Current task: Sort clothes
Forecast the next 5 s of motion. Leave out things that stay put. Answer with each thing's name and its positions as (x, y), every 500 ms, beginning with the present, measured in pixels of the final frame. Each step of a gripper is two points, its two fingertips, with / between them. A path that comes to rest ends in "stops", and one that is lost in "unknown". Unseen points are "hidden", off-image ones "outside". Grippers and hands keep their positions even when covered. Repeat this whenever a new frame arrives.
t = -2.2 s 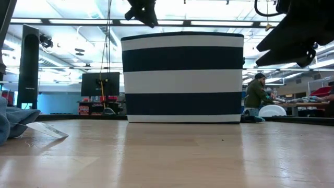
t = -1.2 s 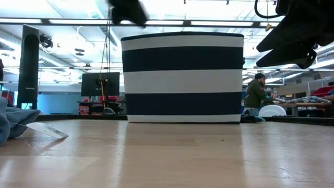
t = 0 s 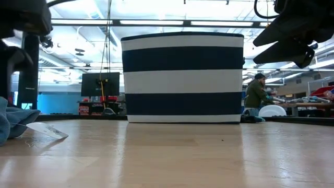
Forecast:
blue garment with tag: (5, 122) (2, 123) (59, 72) (116, 21) (156, 1) hidden hidden hidden hidden hidden hidden
robot's left gripper: (6, 98)/outside outside outside outside outside (164, 16)/(164, 16) (152, 56)/(155, 55) (143, 26)/(147, 23) outside (39, 37)/(37, 25) outside

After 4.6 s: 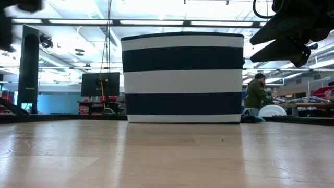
dark grey and purple socks: hidden hidden hidden hidden (2, 37) (67, 27) (148, 10) (191, 17) hidden hidden hidden
robot's left gripper: (14, 50)/(11, 37) outside outside outside outside outside outside outside (199, 39)/(199, 39) (201, 56)/(207, 51) (193, 36)/(199, 32)
robot's right gripper: (250, 39)/(251, 56) (250, 38)/(250, 55) (249, 37)/(250, 55) (248, 34)/(249, 53) (248, 33)/(249, 52) (247, 32)/(249, 52) (247, 33)/(248, 52) (247, 33)/(248, 52) (248, 39)/(249, 56) stops

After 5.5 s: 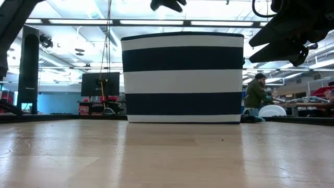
black and teal socks: (251, 119) (251, 119) (251, 119) (251, 119) (251, 119) (252, 118) (258, 113) (263, 108) (254, 89) (221, 50) (192, 20)
robot's left gripper: (182, 11)/(185, 5) outside (114, 24)/(112, 14) (94, 54)/(90, 45) (93, 52)/(87, 42) (91, 51)/(84, 41) (91, 51)/(85, 41) (91, 51)/(84, 41) (90, 57)/(84, 49) (94, 76)/(88, 71) (98, 83)/(92, 79)
robot's right gripper: (249, 41)/(250, 57) (250, 41)/(250, 58) (257, 55)/(260, 69) (289, 83)/(296, 87) (270, 86)/(280, 87) (251, 100)/(261, 103) (250, 124)/(258, 125) (267, 117)/(268, 118) (277, 67)/(277, 67) (249, 16)/(249, 16) (196, 3)/(196, 3)

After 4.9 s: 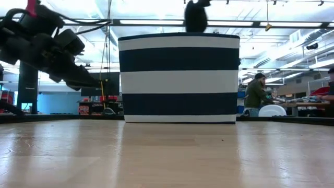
black and teal socks: (196, 18) (176, 29) (178, 42) stops
robot's left gripper: (98, 84)/(93, 80) (94, 80)/(88, 75) (89, 69)/(83, 64) (89, 66)/(83, 60) (89, 64)/(83, 58) (88, 50)/(81, 43) (86, 48)/(78, 39) stops
robot's right gripper: (201, 2)/(201, 2) (180, 16)/(180, 16) (179, 33)/(185, 36) (203, 12)/(209, 17) outside/(234, 4) (225, 40)/(227, 46) (229, 73)/(232, 79) (237, 88)/(236, 94) (255, 88)/(251, 93) (264, 89)/(259, 93) (278, 90)/(271, 96)

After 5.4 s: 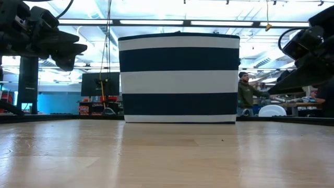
robot's right gripper: (278, 86)/(270, 91) (277, 86)/(269, 90) (273, 77)/(265, 82) stops

